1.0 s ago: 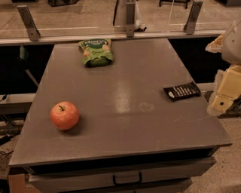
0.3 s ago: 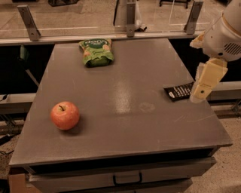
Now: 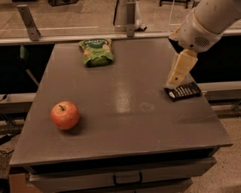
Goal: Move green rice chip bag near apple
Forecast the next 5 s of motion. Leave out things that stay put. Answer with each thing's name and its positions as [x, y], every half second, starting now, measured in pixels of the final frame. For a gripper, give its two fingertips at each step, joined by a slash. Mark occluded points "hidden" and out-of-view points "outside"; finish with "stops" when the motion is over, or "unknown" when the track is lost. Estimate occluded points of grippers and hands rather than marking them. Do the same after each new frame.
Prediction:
green rice chip bag: [96, 52] [96, 52] [96, 52] [96, 52] [96, 52] [96, 52] [97, 52] [97, 52] [97, 51] [94, 53] [90, 62]
robot gripper with yellow fingers: [170, 86]/[169, 37] [153, 77]/[157, 32] [137, 72]/[145, 31] [122, 67]/[134, 33] [107, 64]/[120, 37] [98, 62]/[112, 40] [96, 61]/[107, 43] [96, 59]/[104, 47] [97, 57]/[101, 51] [95, 58]/[99, 50] [97, 68]/[98, 57]

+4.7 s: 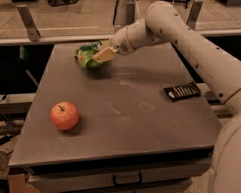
green rice chip bag: [93, 54] [89, 66] [87, 76] [86, 83] [85, 86] [84, 85] [84, 87] stops
robot gripper with yellow fingers: [94, 60]/[98, 50] [98, 72]/[97, 61] [101, 83]/[98, 71] [104, 91]/[98, 79] [105, 93]/[99, 81] [105, 92]/[96, 75] [112, 98]/[93, 65] [119, 98]/[97, 58] [123, 93]/[107, 52] [137, 77]/[139, 30] [149, 64]/[169, 12]

